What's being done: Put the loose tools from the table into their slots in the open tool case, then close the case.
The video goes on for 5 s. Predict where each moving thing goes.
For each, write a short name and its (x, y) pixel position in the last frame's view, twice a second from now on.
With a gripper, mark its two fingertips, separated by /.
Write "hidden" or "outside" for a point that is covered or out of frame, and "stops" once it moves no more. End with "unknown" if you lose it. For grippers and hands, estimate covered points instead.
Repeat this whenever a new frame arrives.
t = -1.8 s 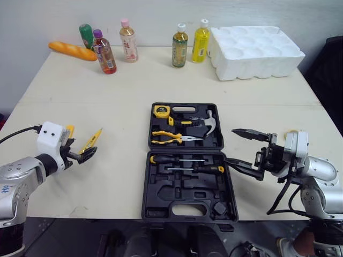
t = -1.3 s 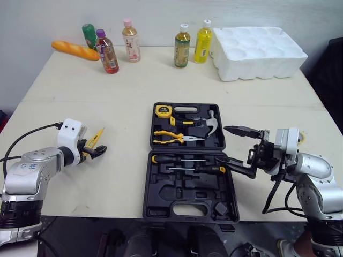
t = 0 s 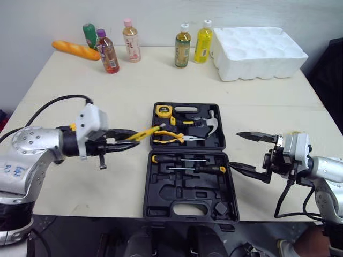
yellow voltage tester pen: (141, 135) (168, 160) (175, 168) (177, 172) (179, 175) stops
left gripper: (138, 133)/(140, 143) (167, 155)/(169, 167) (174, 162)/(174, 174) (175, 167)/(174, 177) (176, 170)/(176, 180) (179, 167)/(178, 184) (187, 160)/(186, 182) (182, 155)/(182, 169) (176, 153)/(175, 158) (177, 162)/(177, 166) (179, 170)/(178, 174)
right gripper: (235, 134)/(227, 163) (236, 136)/(229, 166) (236, 139)/(230, 169) (236, 141)/(229, 172) (236, 143)/(229, 174) (237, 145)/(229, 176) (237, 146)/(230, 176) (238, 146)/(231, 176) stops

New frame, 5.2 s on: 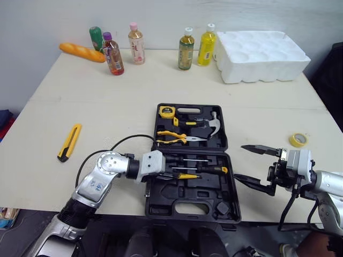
yellow utility knife: (70, 143) (72, 144) (73, 144) (72, 145) (71, 145) (71, 143) (69, 143) (69, 142) (66, 144) (64, 145) (63, 145)
left gripper: (180, 173)/(178, 177) (181, 174)/(179, 178) (180, 174)/(179, 178) (177, 175)/(176, 179) (174, 175)/(173, 179) (178, 173)/(176, 177) (149, 145)/(148, 150) (46, 135)/(68, 150) (0, 174)/(4, 180) (10, 159)/(27, 165) (24, 146)/(50, 152)
right gripper: (241, 147)/(233, 175) (241, 144)/(233, 173) (241, 142)/(233, 171) (241, 142)/(234, 171) (241, 142)/(234, 170) (246, 142)/(239, 170) (286, 138)/(275, 167) (342, 135)/(323, 161) outside outside (284, 130)/(263, 152)

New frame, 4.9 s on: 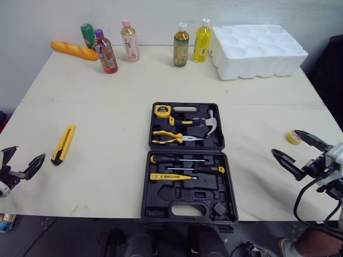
yellow utility knife: (63, 145) (62, 145) (62, 145) (62, 145) (64, 146) (92, 127) (161, 160) (186, 193) (189, 192) (189, 191) (191, 193)
yellow tape roll: (295, 137) (295, 137) (294, 137) (293, 137) (293, 136) (294, 136) (295, 137) (300, 140) (302, 141) stops
left gripper: (18, 146)/(46, 153) (46, 147)/(69, 149) (52, 142)/(77, 146) (55, 146)/(75, 147) (59, 148)/(71, 150) (86, 129)/(95, 136) (154, 156)/(155, 172) (181, 184)/(181, 201) (182, 184)/(182, 200) (182, 183)/(182, 199) (186, 177)/(183, 200)
right gripper: (294, 130)/(271, 150) (245, 131)/(232, 158) (229, 130)/(220, 160) (222, 127)/(213, 158) (217, 132)/(210, 163) (228, 134)/(222, 165) (241, 147)/(238, 180) (245, 152)/(241, 185) (247, 158)/(243, 192) (249, 161)/(246, 194) (250, 161)/(245, 194)

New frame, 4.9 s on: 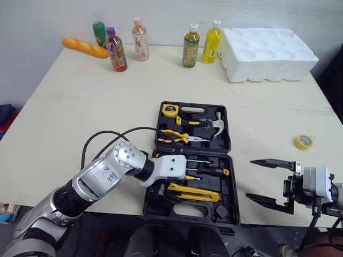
left gripper: (184, 178)/(182, 202) (191, 170)/(186, 194) (187, 167)/(184, 178) (187, 176)/(185, 179) (190, 193)/(189, 197) (190, 193)/(188, 197) (190, 192)/(189, 196) (191, 191)/(189, 194) (192, 191)/(190, 194) (167, 138)/(168, 168) (129, 132)/(139, 156)
right gripper: (250, 162)/(245, 195) (250, 160)/(245, 193) (259, 158)/(252, 189) (264, 158)/(255, 189) (263, 161)/(253, 192) (261, 162)/(252, 192) (260, 161)/(251, 192) (258, 161)/(250, 192) (258, 162)/(249, 192) (293, 149)/(275, 174) outside

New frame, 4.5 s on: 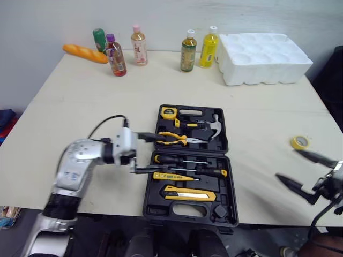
yellow tape roll: (300, 142) (297, 141) (295, 139) (292, 137) (294, 138) (296, 139) (295, 138) (295, 137) (294, 137) (290, 139) (281, 146)
left gripper: (167, 138)/(168, 168) (129, 132)/(139, 156) (92, 127)/(109, 143) (55, 121)/(80, 131) (115, 124)/(128, 142) (175, 128)/(177, 154) (175, 128)/(181, 155) (176, 127)/(184, 156) (176, 127)/(184, 156) (177, 137)/(181, 170) (174, 141)/(175, 176)
right gripper: (293, 149)/(275, 174) outside outside outside outside (312, 145)/(295, 160) (304, 139)/(289, 152) (297, 135)/(282, 147) (294, 136)/(277, 147) (288, 136)/(281, 143) (281, 146)/(276, 153)

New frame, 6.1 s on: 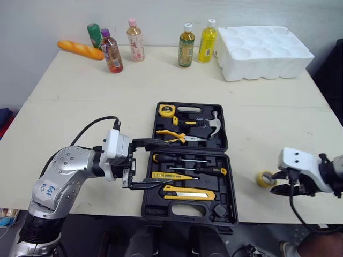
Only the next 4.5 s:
yellow tape roll: (266, 179) (266, 179) (265, 181) (256, 177) (225, 202) (221, 214) (222, 210) stops
left gripper: (171, 145)/(172, 181) (173, 147)/(174, 182) (174, 150)/(173, 185) (172, 154)/(170, 191) (169, 164)/(168, 202) (164, 181)/(161, 221) (163, 180)/(160, 219) (162, 179)/(160, 218) (162, 174)/(160, 212) (162, 170)/(159, 207)
right gripper: (271, 177)/(270, 191) (266, 179)/(267, 194) (264, 181)/(264, 193) (256, 179)/(254, 186) (226, 202)/(227, 214) (222, 213)/(224, 223) (222, 208)/(224, 219) (221, 207)/(229, 225) (220, 199)/(233, 225) (217, 201)/(221, 215)

